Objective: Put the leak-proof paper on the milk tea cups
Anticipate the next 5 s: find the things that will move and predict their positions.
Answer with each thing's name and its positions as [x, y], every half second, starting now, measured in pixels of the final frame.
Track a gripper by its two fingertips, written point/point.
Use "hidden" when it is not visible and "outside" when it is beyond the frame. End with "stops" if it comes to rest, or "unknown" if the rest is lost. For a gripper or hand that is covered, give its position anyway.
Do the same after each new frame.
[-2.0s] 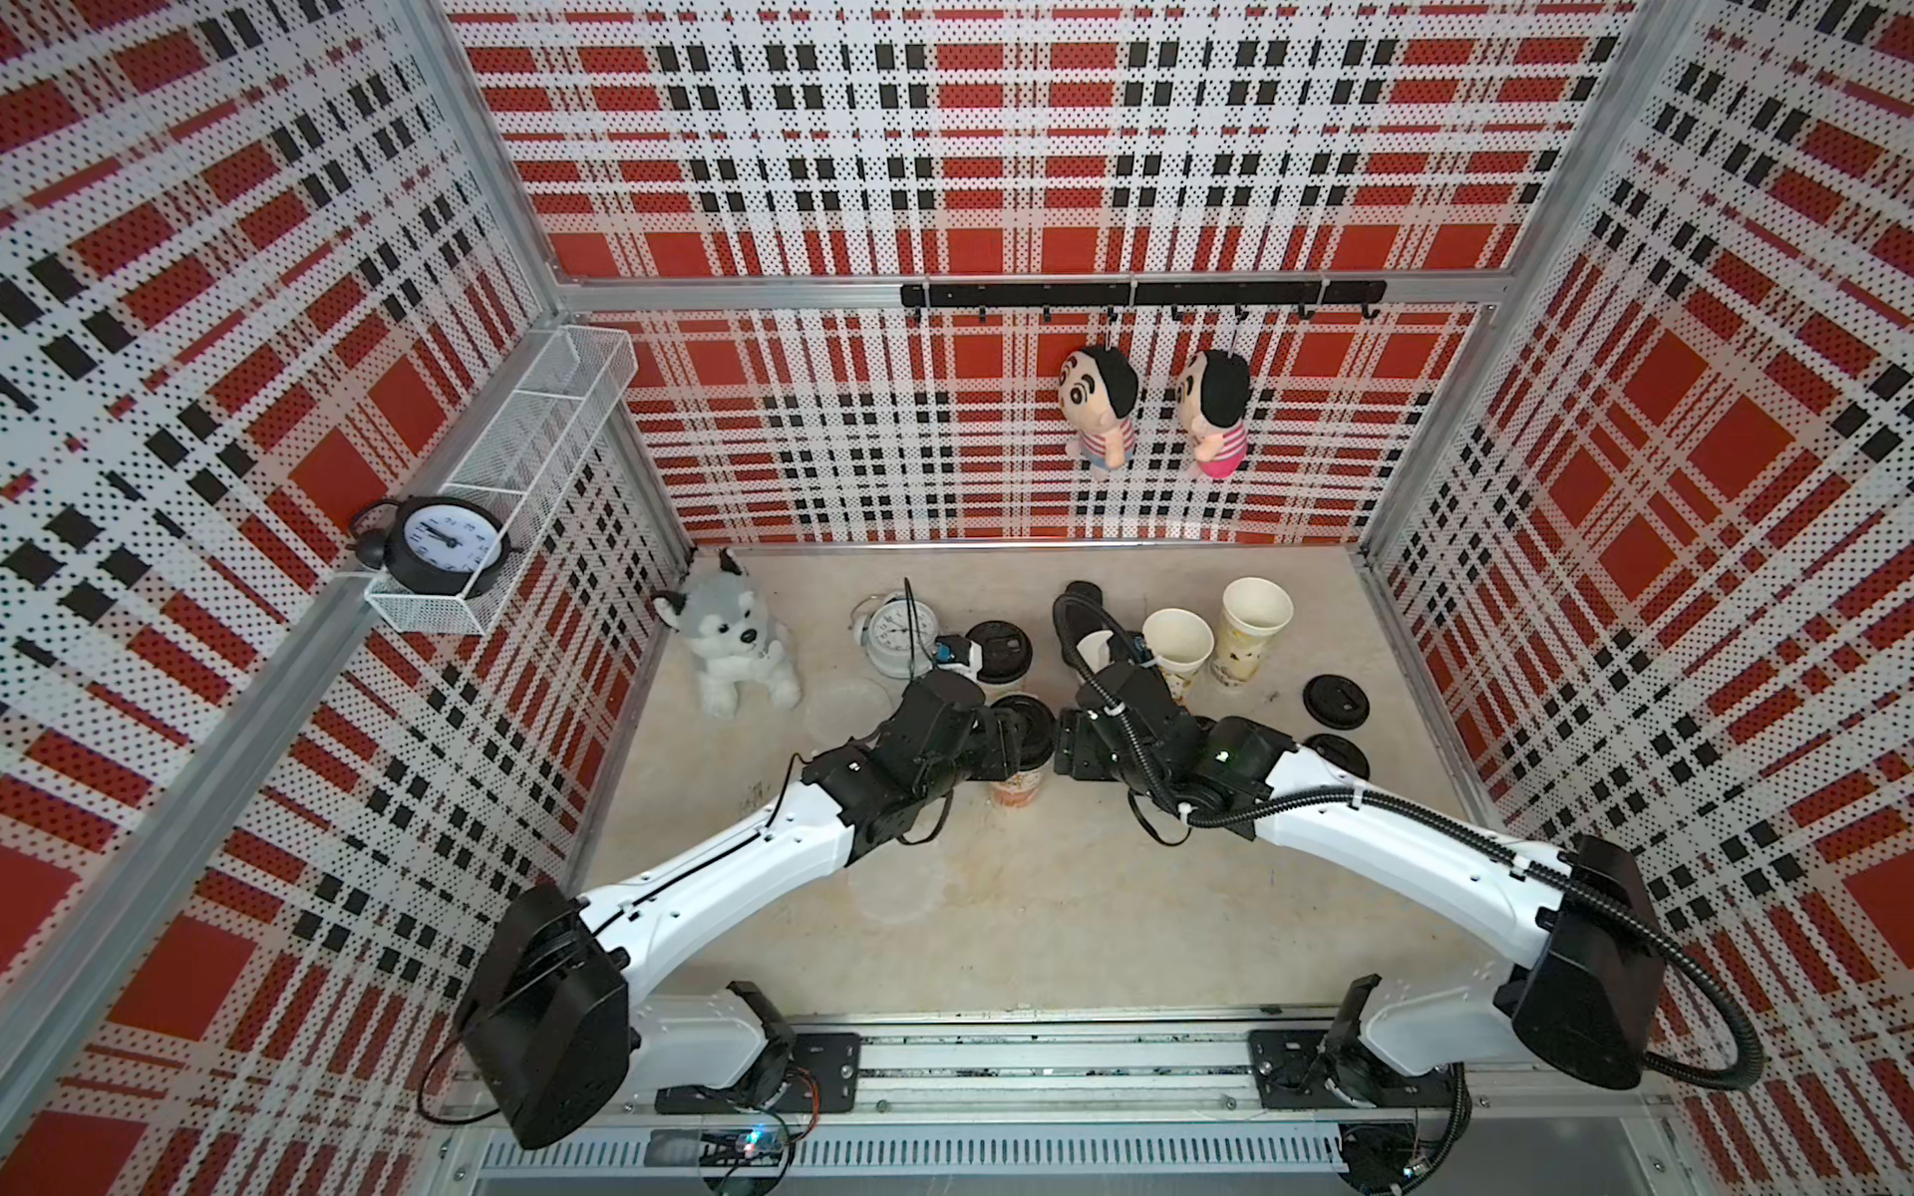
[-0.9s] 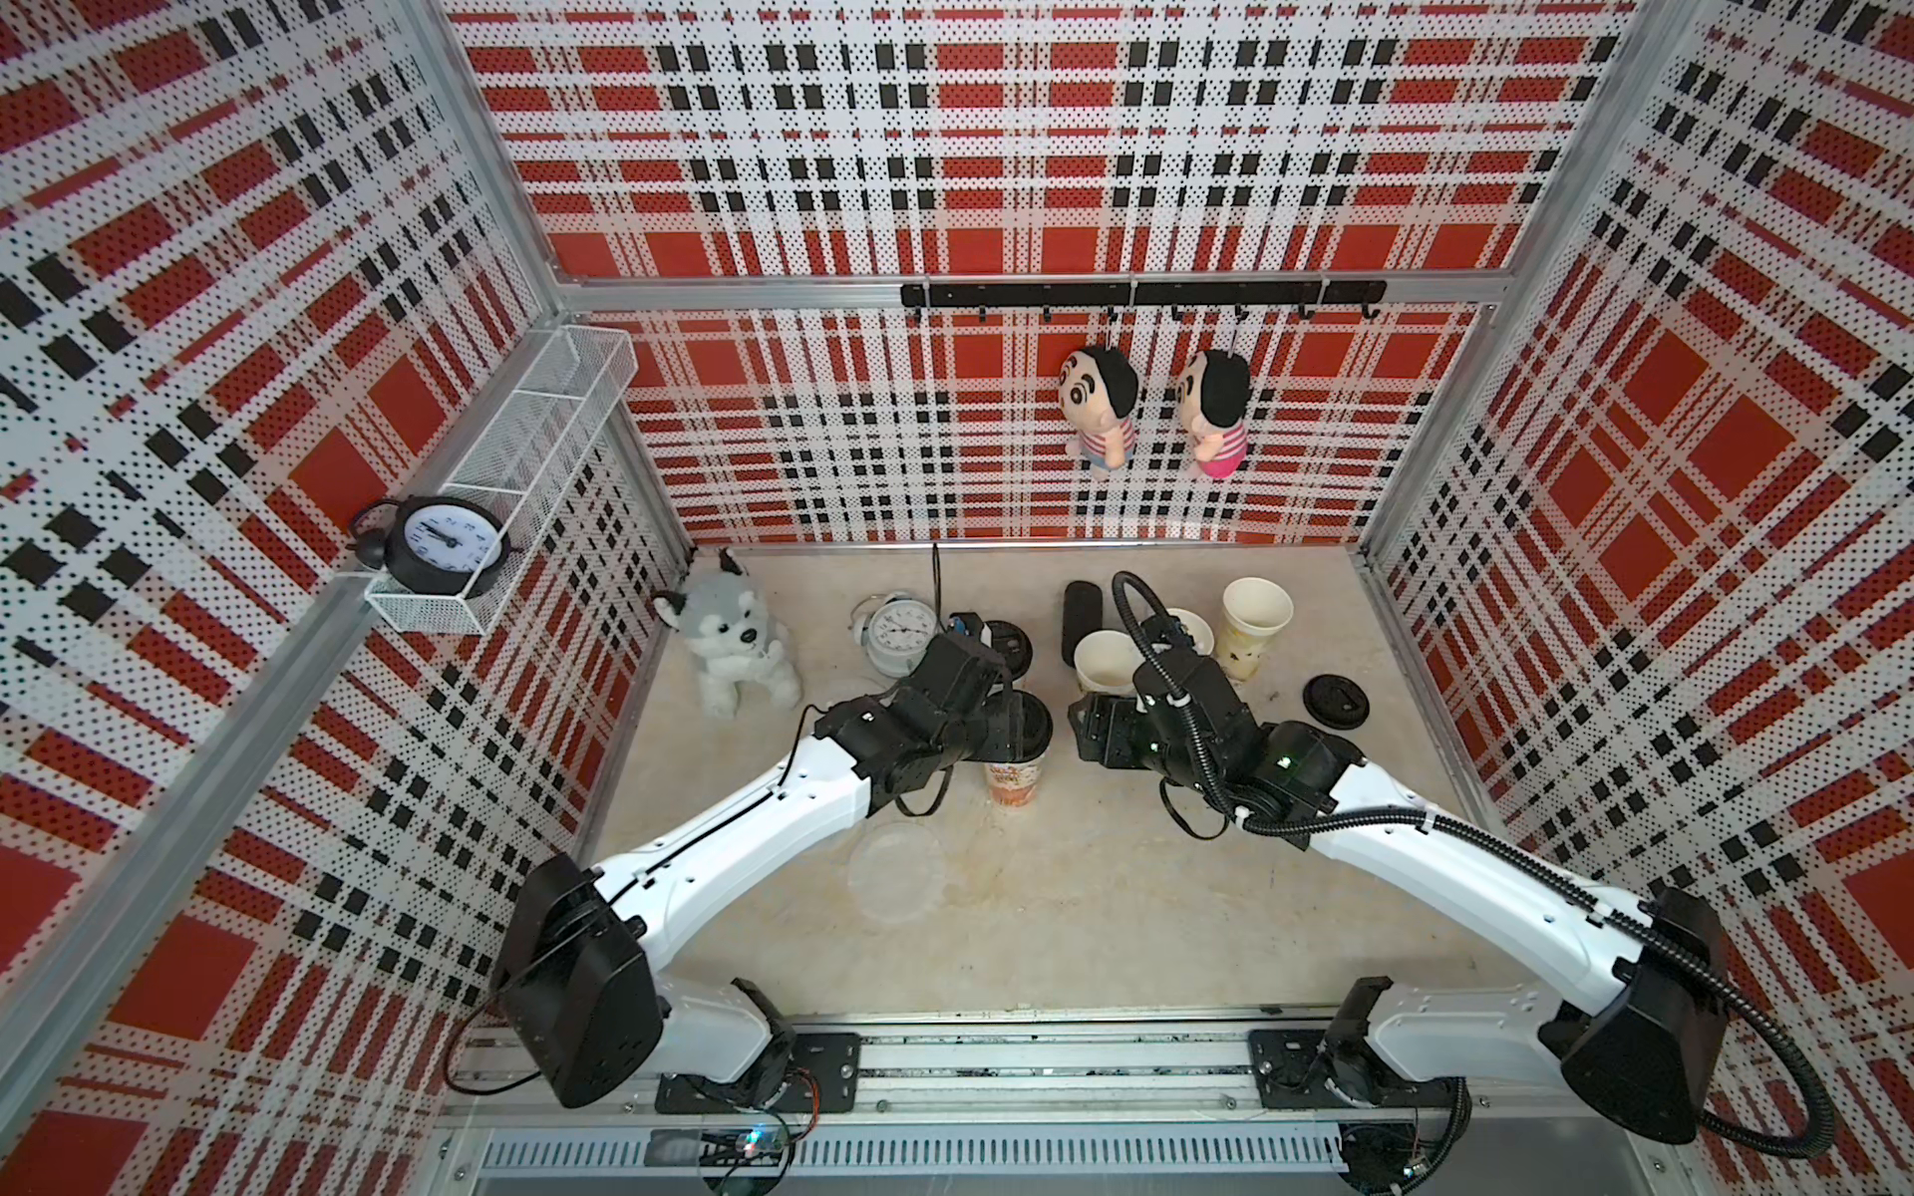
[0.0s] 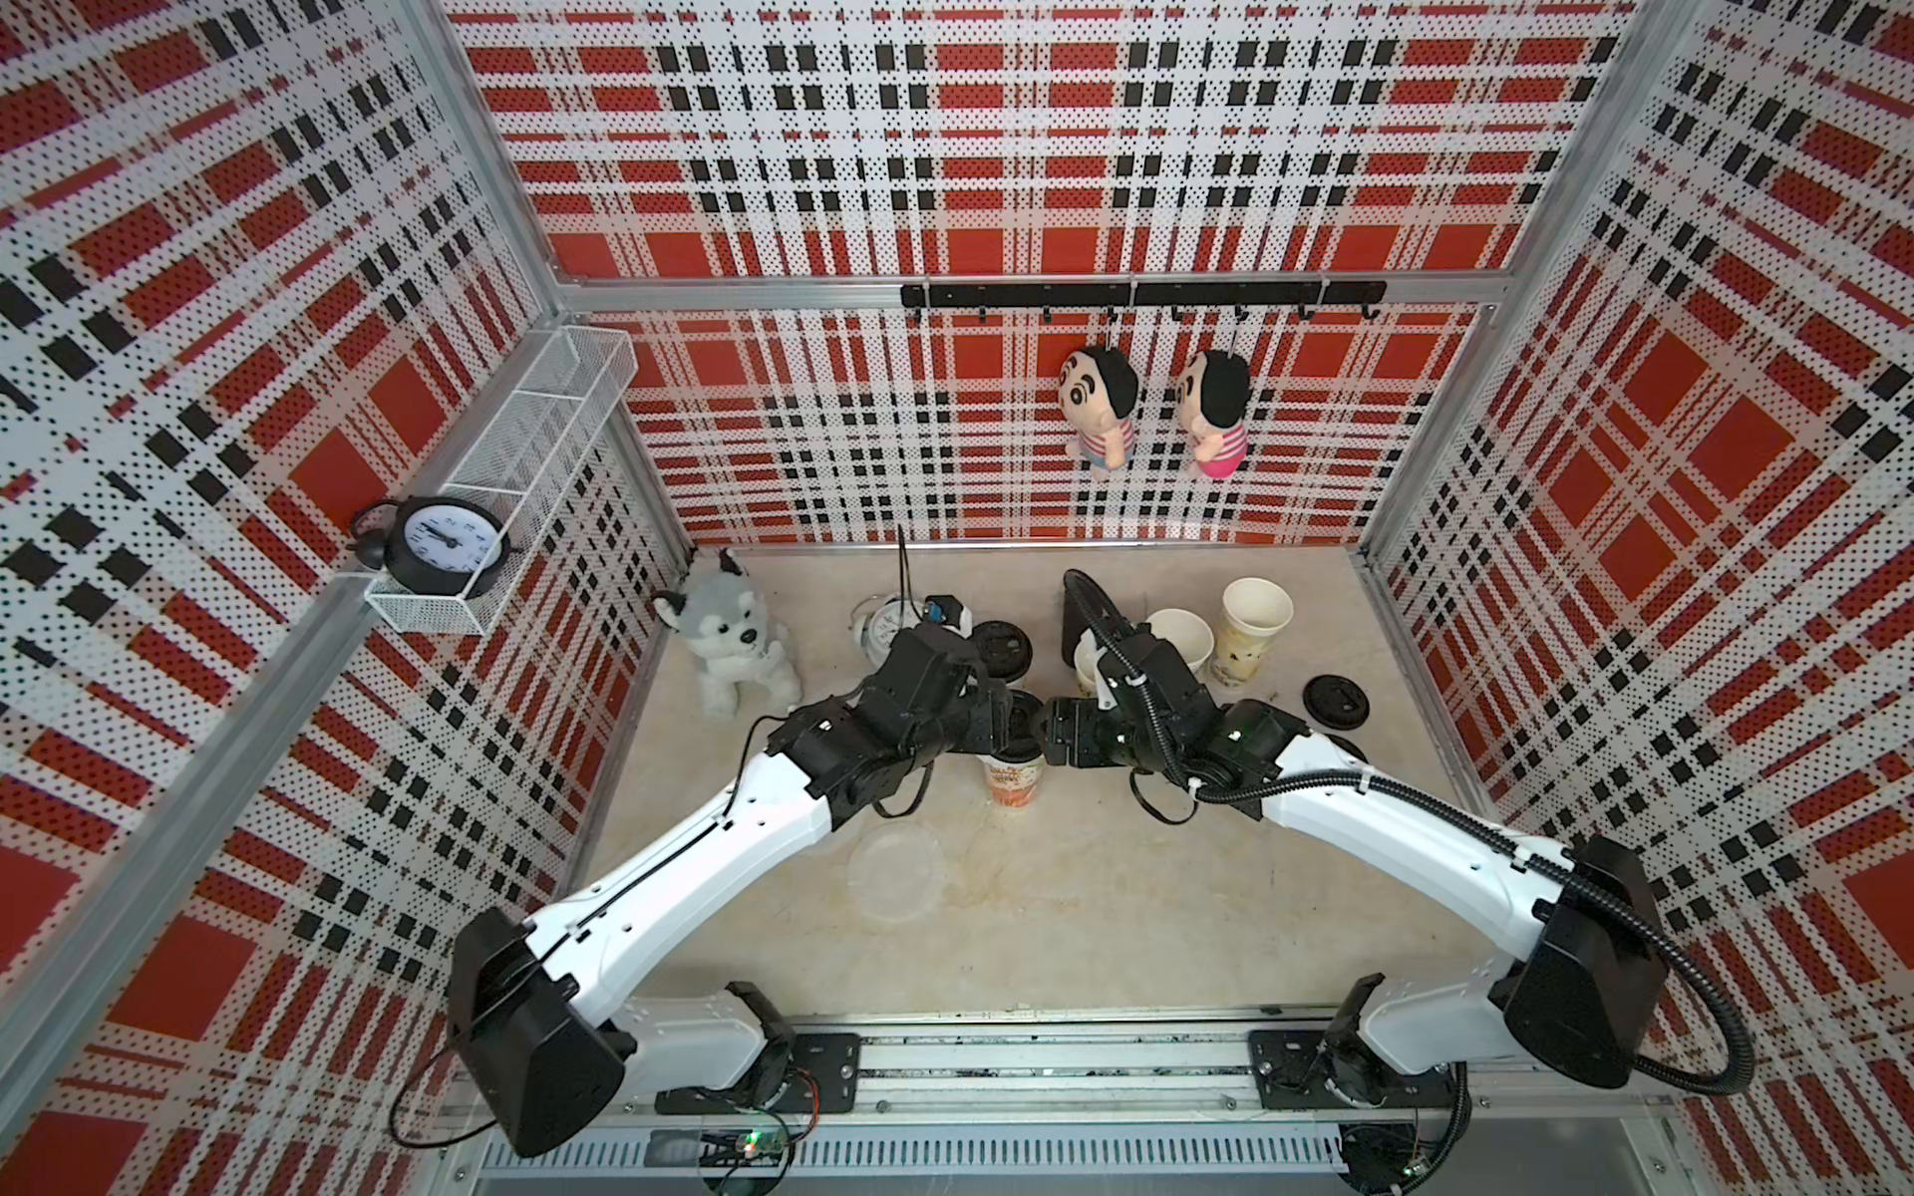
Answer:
robot's left gripper: [956, 696]/[1009, 699] [925, 712]/[973, 710] [932, 719]/[977, 717] [935, 727]/[979, 725] [944, 737]/[983, 732] [934, 744]/[982, 734] [937, 755]/[976, 751] [960, 766]/[992, 760] stops
robot's right gripper: [1034, 723]/[1090, 722] [1013, 720]/[1066, 720] [1015, 719]/[1061, 720] [1016, 724]/[1060, 725] [1016, 728]/[1059, 730] stops

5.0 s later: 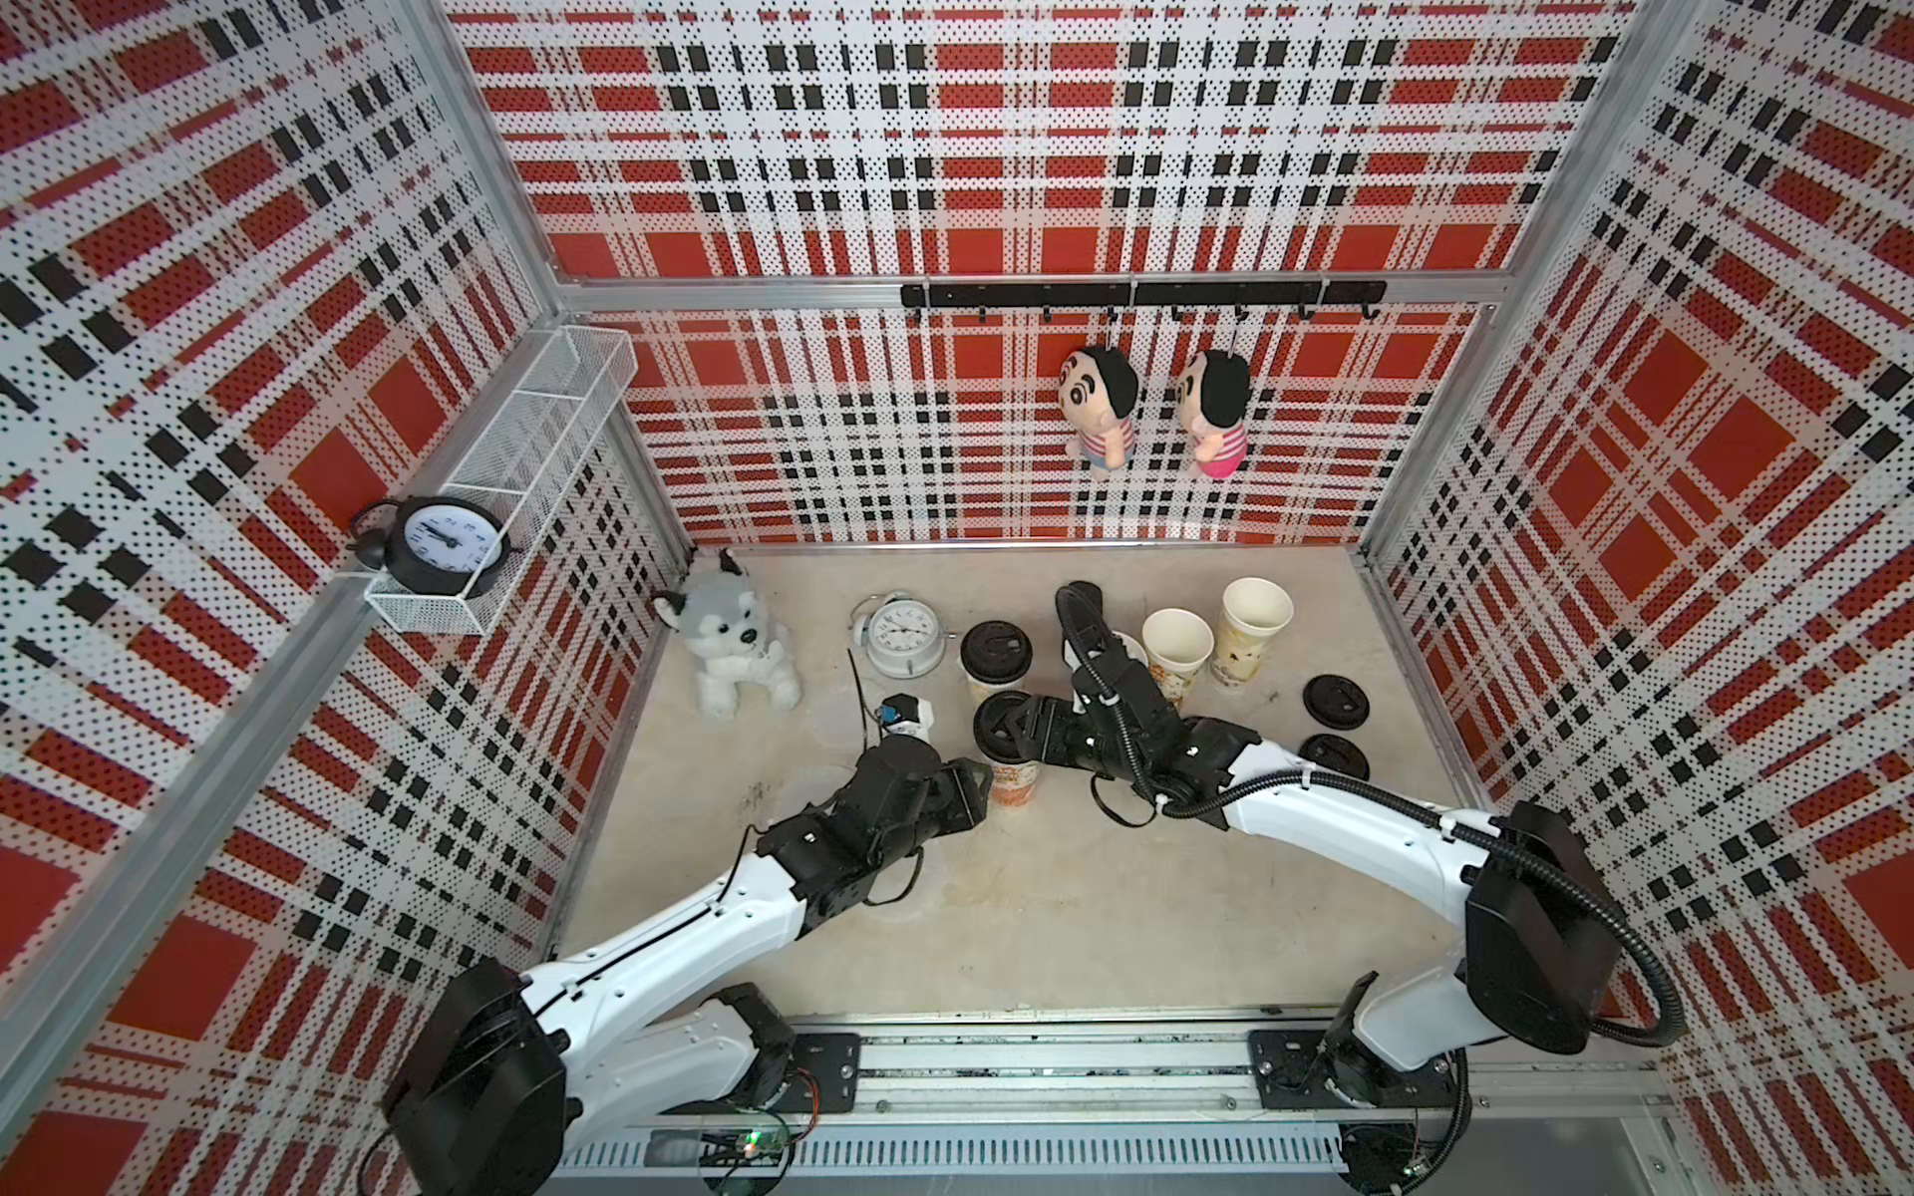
robot's left gripper: [960, 779]/[990, 771] [960, 764]/[990, 756] [956, 759]/[985, 749] [957, 746]/[985, 736] [958, 752]/[986, 743] [953, 766]/[977, 756] [955, 762]/[978, 752] [939, 776]/[962, 765] [909, 736]/[940, 726] [890, 741]/[922, 729] [884, 733]/[916, 721]

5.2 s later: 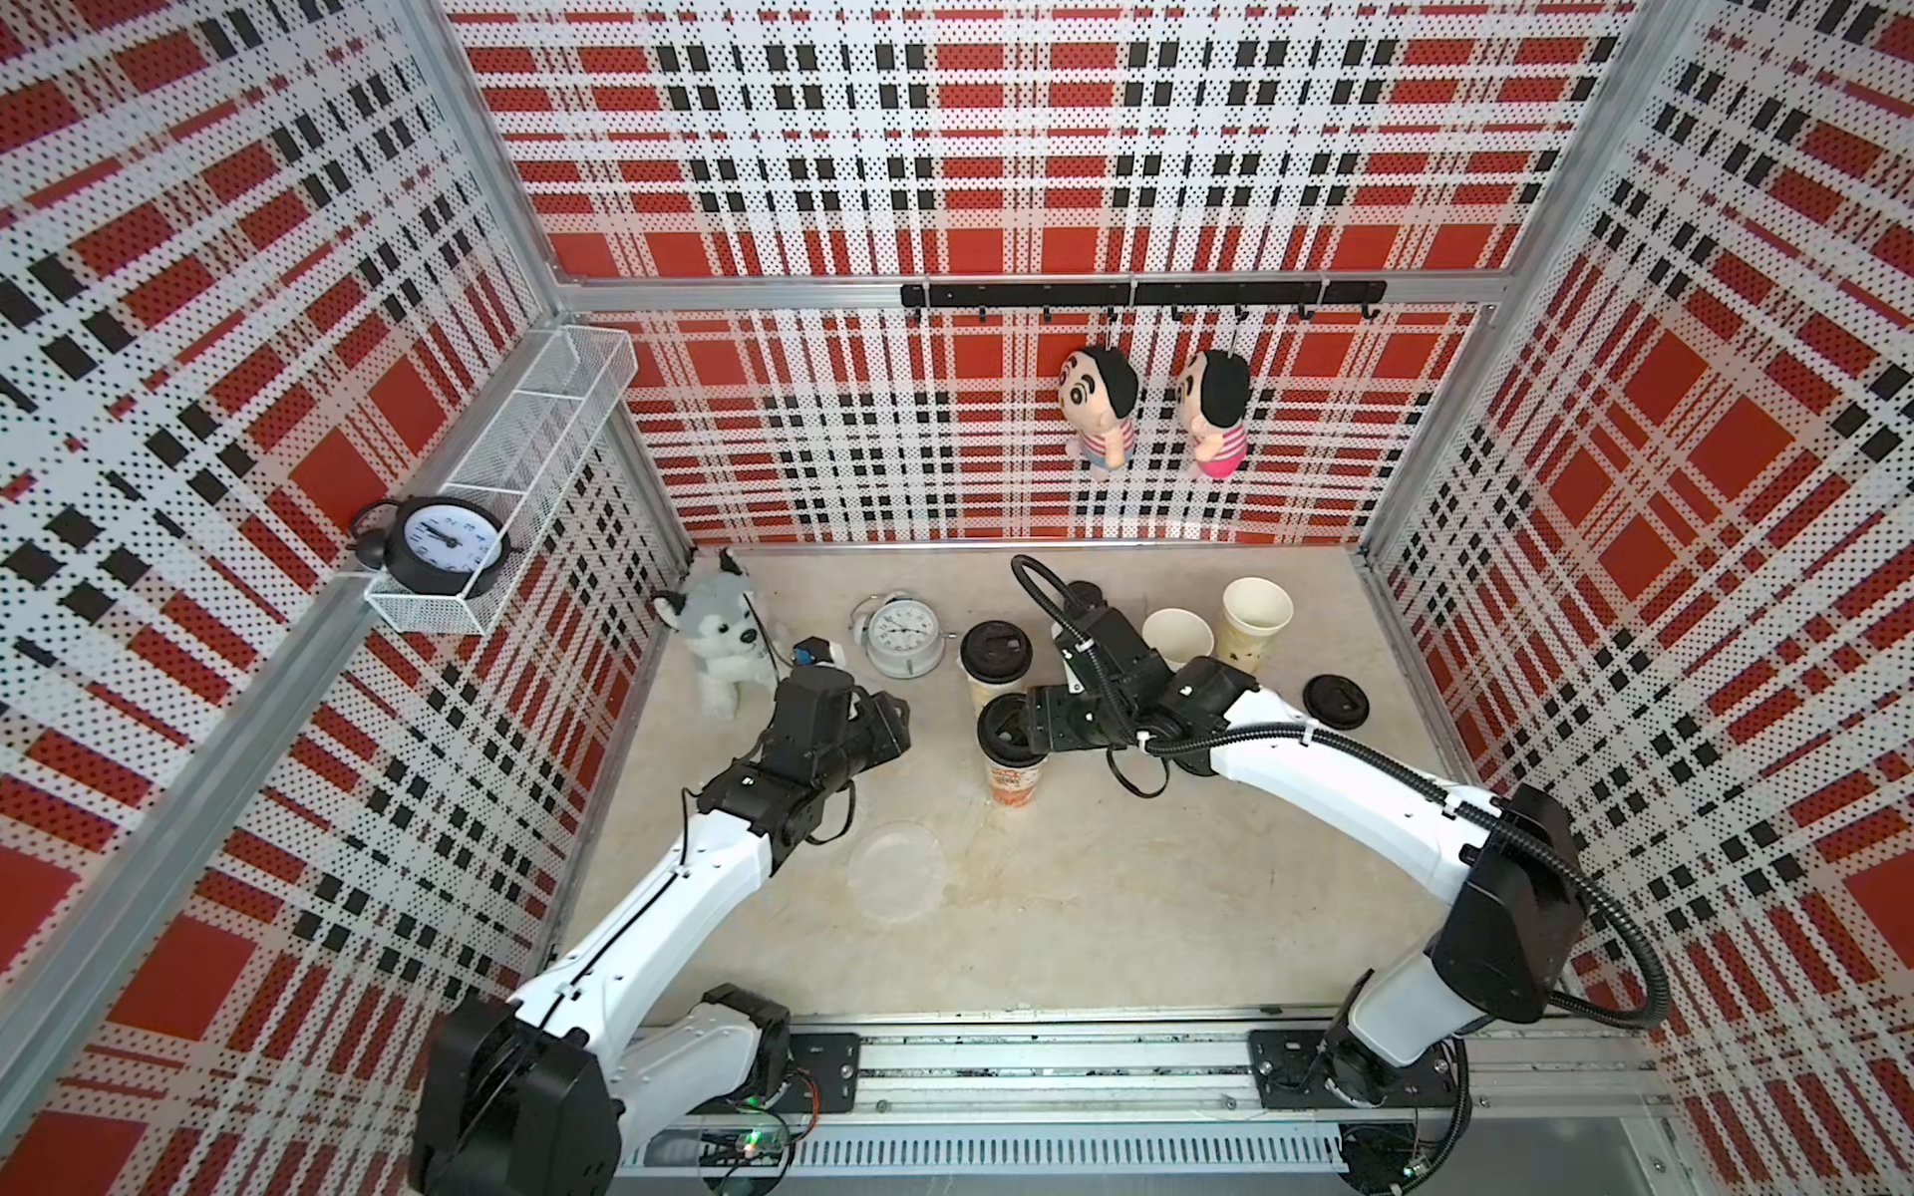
robot's left gripper: [870, 721]/[904, 706] [806, 734]/[842, 711] [809, 748]/[843, 728] [809, 742]/[843, 721] [810, 741]/[843, 721] [810, 743]/[844, 723] [811, 750]/[844, 730] [812, 755]/[846, 735] [819, 750]/[852, 731] [833, 749]/[866, 731] [855, 757]/[888, 742]
robot's right gripper: [1024, 718]/[1075, 714] [1029, 687]/[1081, 683] [1039, 694]/[1094, 680] [999, 723]/[1058, 686] [986, 727]/[1042, 689] [986, 734]/[1037, 699] [988, 731]/[1034, 701] [988, 735]/[1035, 702] [991, 740]/[1037, 707] stops

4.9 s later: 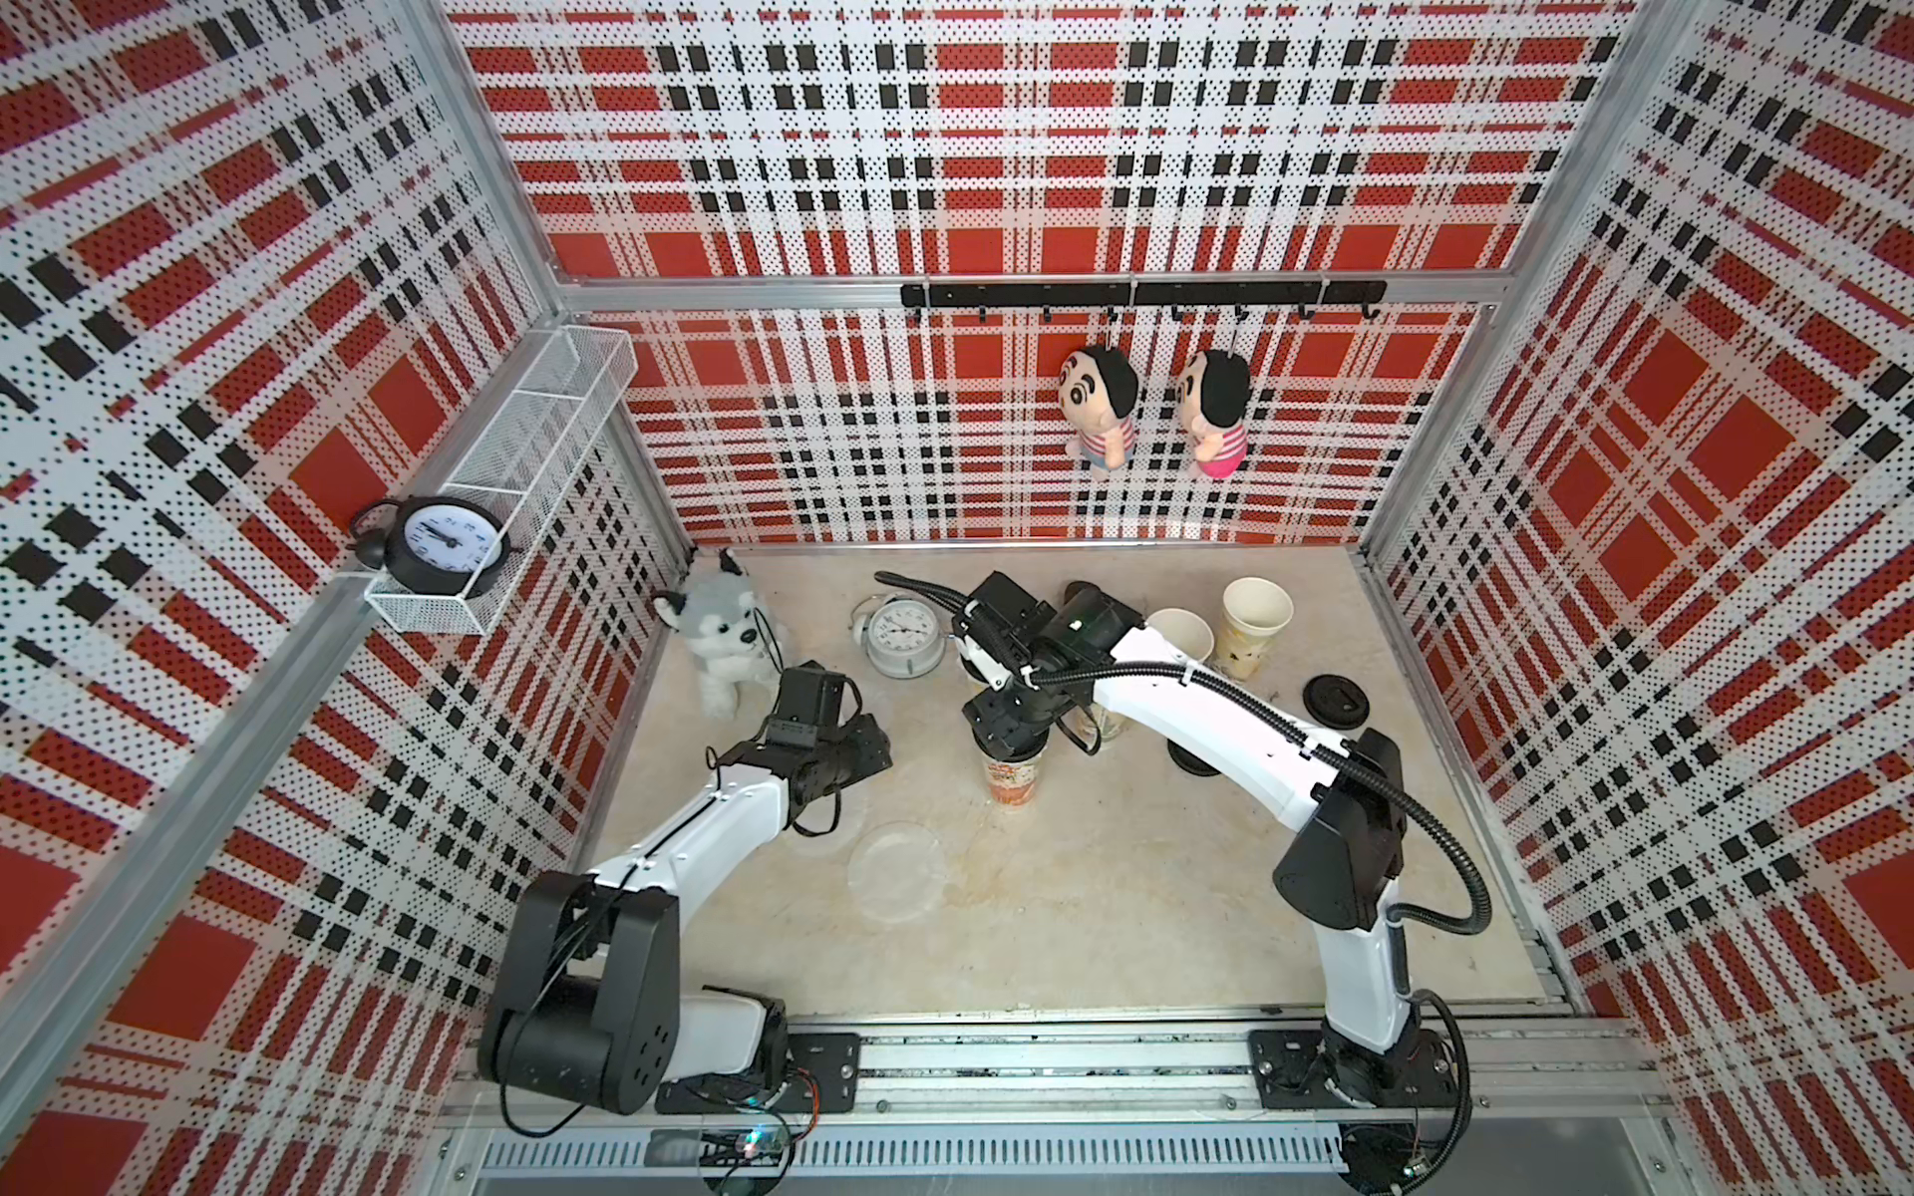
robot's right gripper: [990, 750]/[1035, 718] [976, 740]/[1021, 708] [963, 726]/[1009, 697] [967, 731]/[1014, 703] [986, 753]/[1035, 724] [986, 751]/[1035, 724] [983, 745]/[1035, 717] [987, 735]/[1039, 710] [997, 718]/[1055, 693] [991, 717]/[1049, 692] [991, 700]/[1051, 678]

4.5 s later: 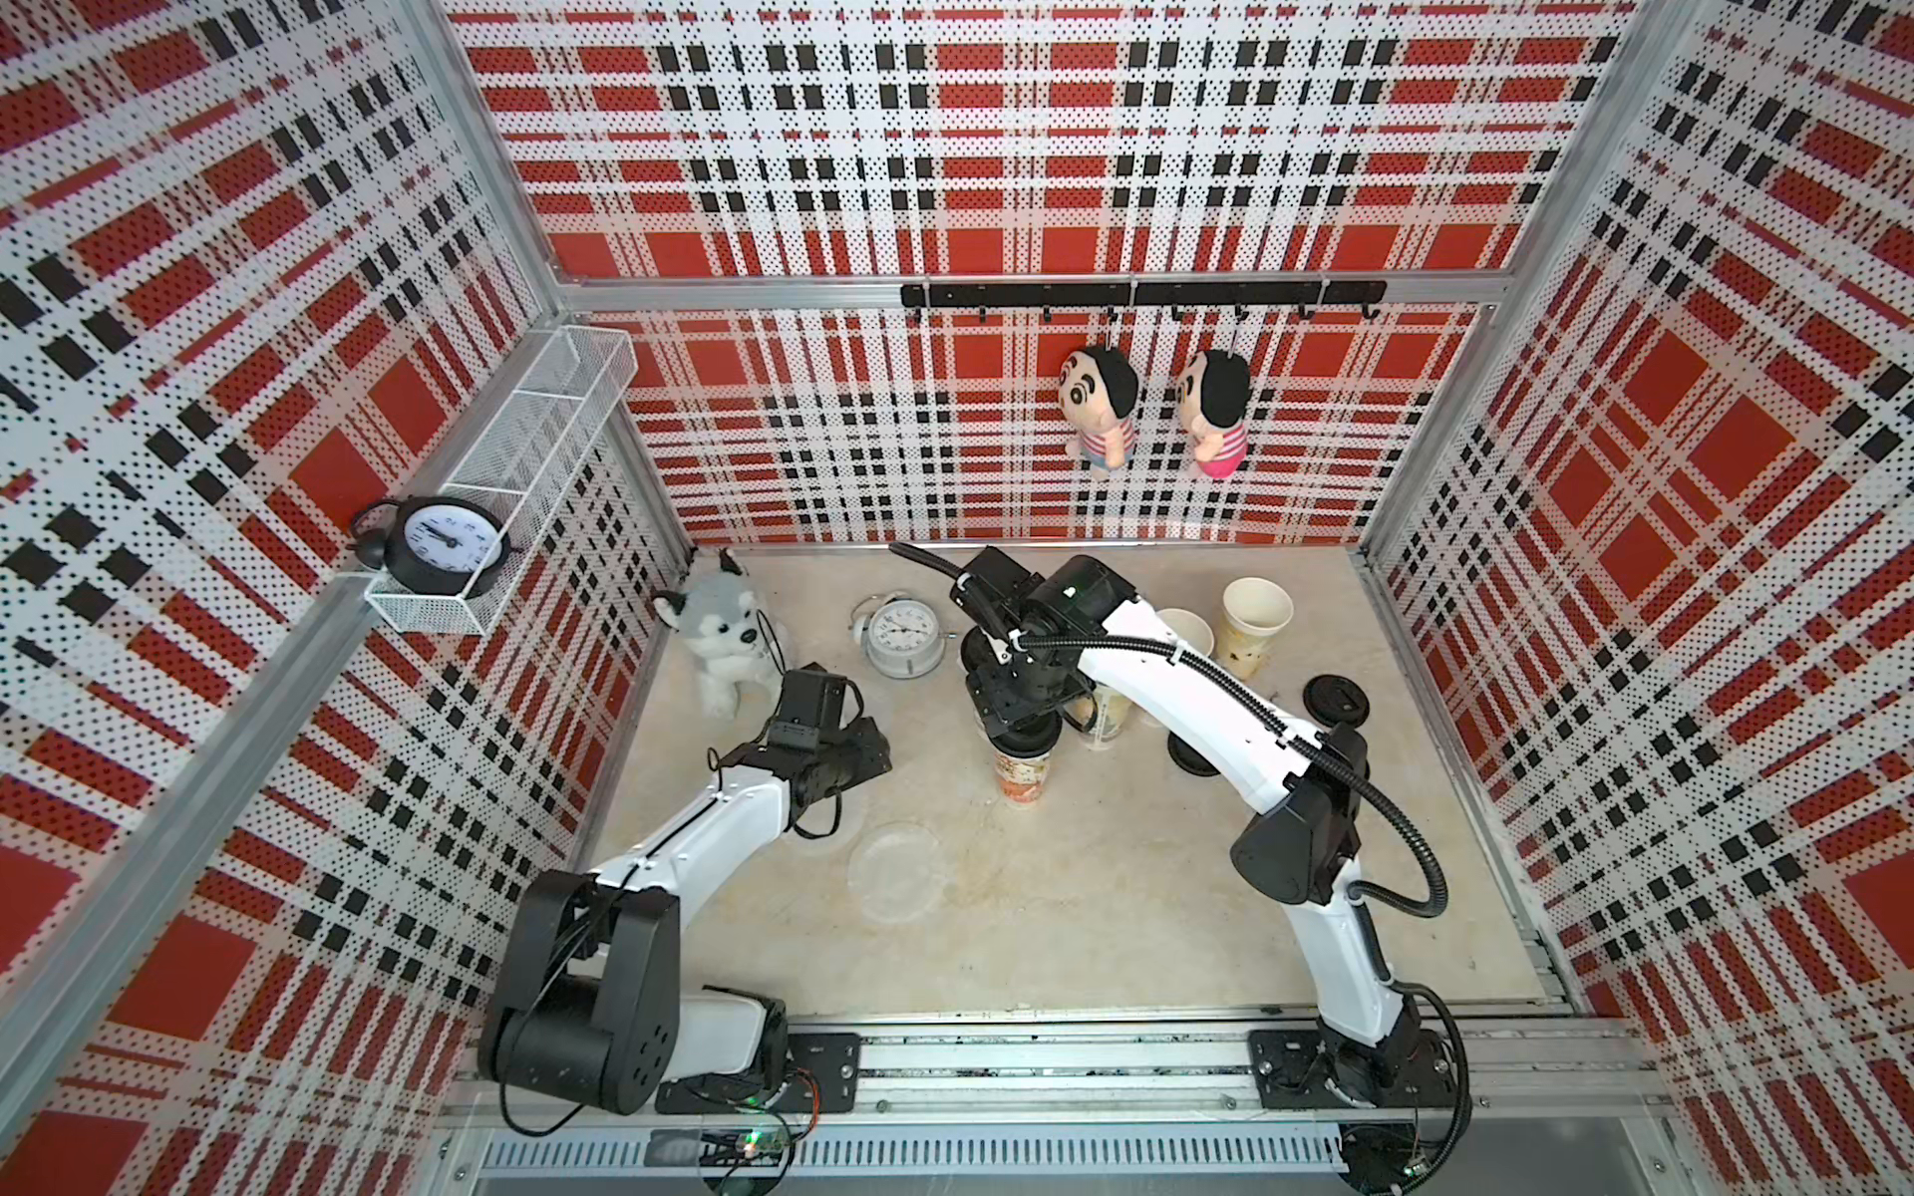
translucent round leak-proof paper: [852, 715] [852, 715] [852, 715] [852, 715] [852, 715] [855, 715] [855, 715] [873, 717] [880, 675] [984, 623] [1156, 635]
robot's left gripper: [857, 759]/[889, 745] [851, 744]/[885, 730] [784, 745]/[815, 723] [790, 745]/[818, 725] [796, 731]/[823, 714] [808, 735]/[831, 723] [817, 729]/[818, 729] [832, 730]/[834, 730] [835, 662]/[836, 661] [960, 573]/[962, 572] [1157, 599]/[1158, 599]
robot's right gripper: [992, 717]/[1050, 692] [990, 703]/[1050, 681] [1065, 673]/[1125, 659] [1079, 692]/[1136, 681] [1078, 686]/[1135, 676] [1084, 691]/[1140, 680] [1089, 687]/[1146, 678] [1099, 682]/[1156, 675] [1089, 685]/[1144, 681] [1137, 651]/[1191, 654] [1244, 655]/[1302, 668]

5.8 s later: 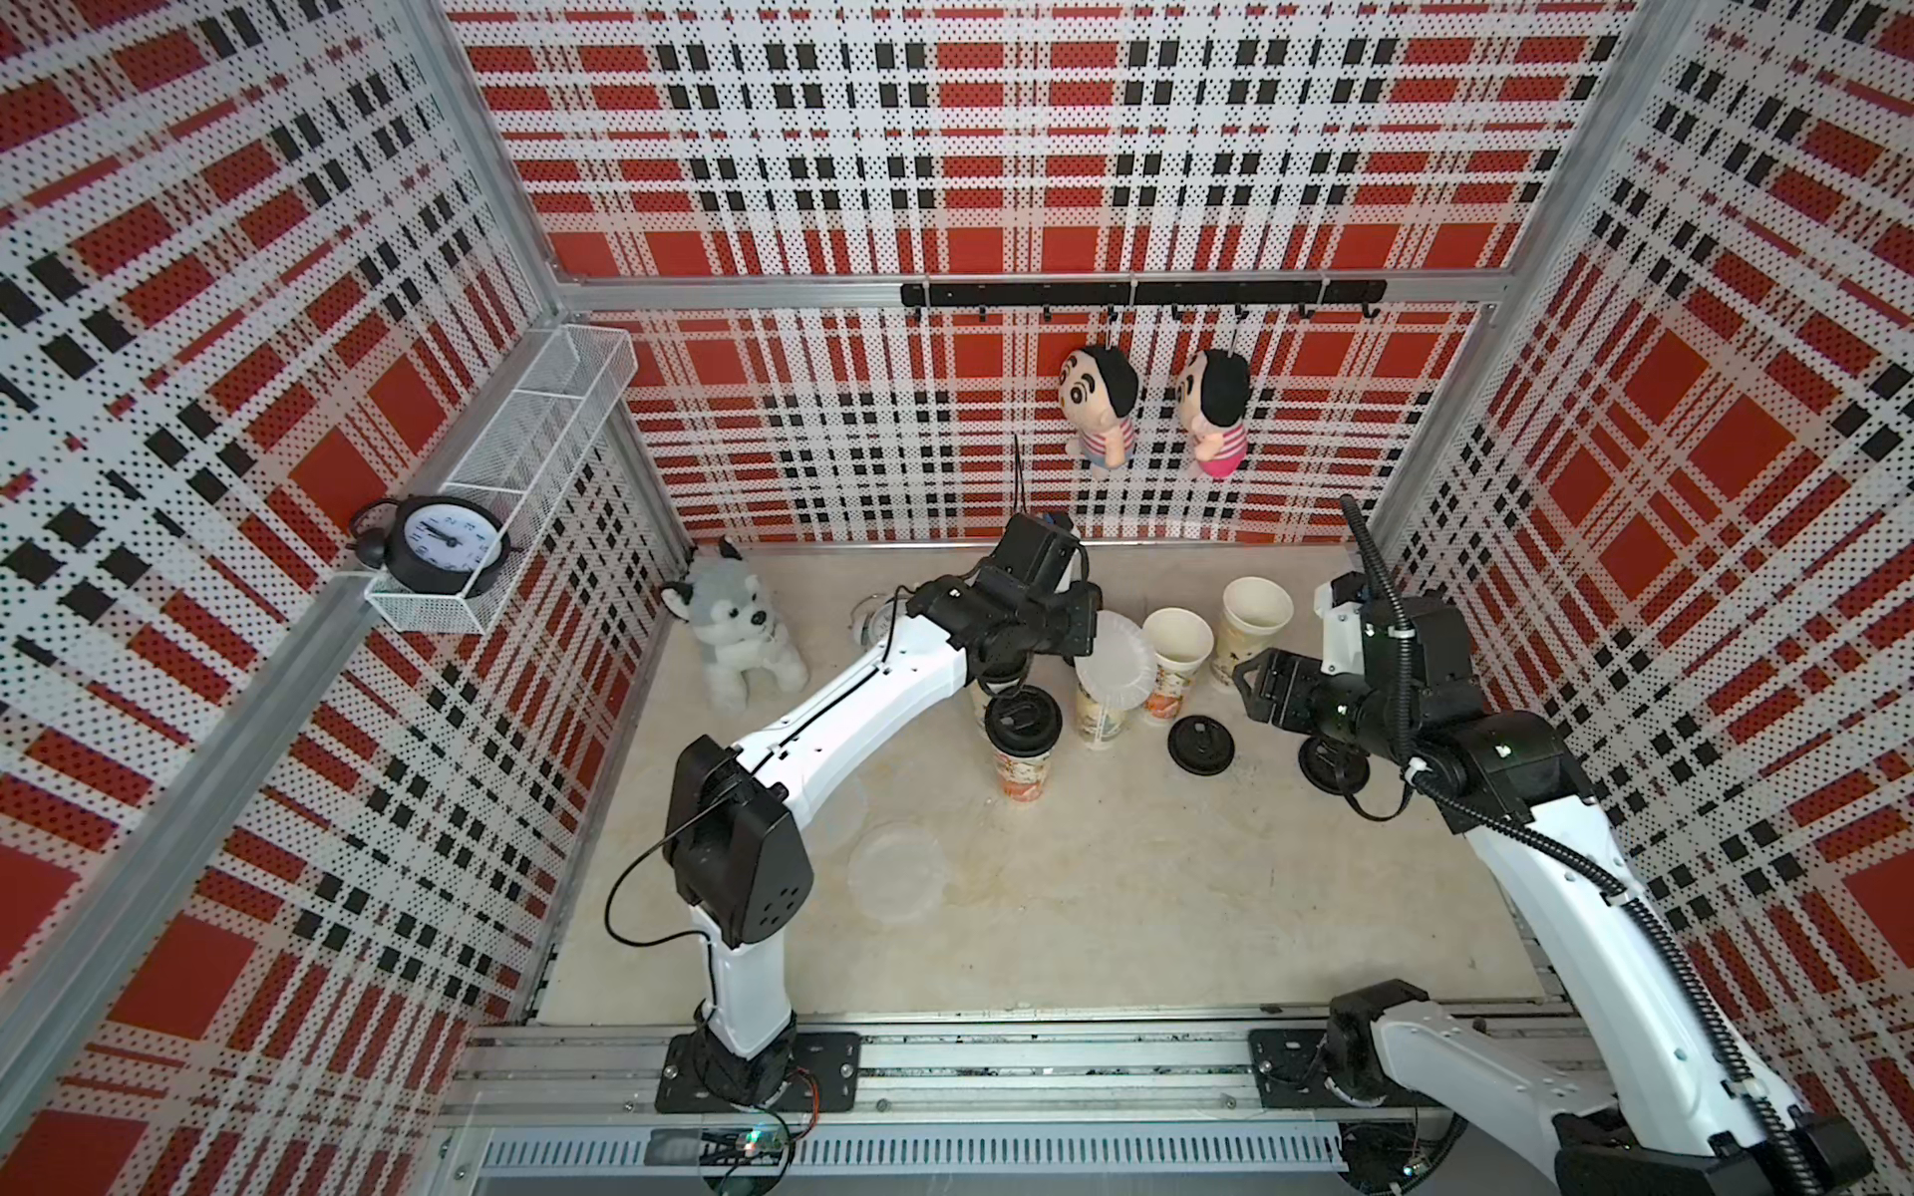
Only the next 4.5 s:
robot's left gripper: [1086, 624]/[1087, 624] [1083, 630]/[1085, 630] [1073, 627]/[1075, 627] [1069, 629]/[1071, 630] [1063, 628]/[1072, 629] [1049, 627]/[1083, 629] [1010, 571]/[1073, 573] [969, 605]/[1029, 604] stops
robot's right gripper: [1237, 672]/[1294, 686] [1237, 672]/[1293, 686] [1235, 674]/[1291, 687] [1234, 674]/[1290, 687] [1234, 674]/[1290, 687] [1234, 674]/[1292, 688] [1295, 716]/[1356, 751] [1322, 668]/[1386, 698] [1317, 672]/[1378, 696] [1313, 684]/[1368, 706]

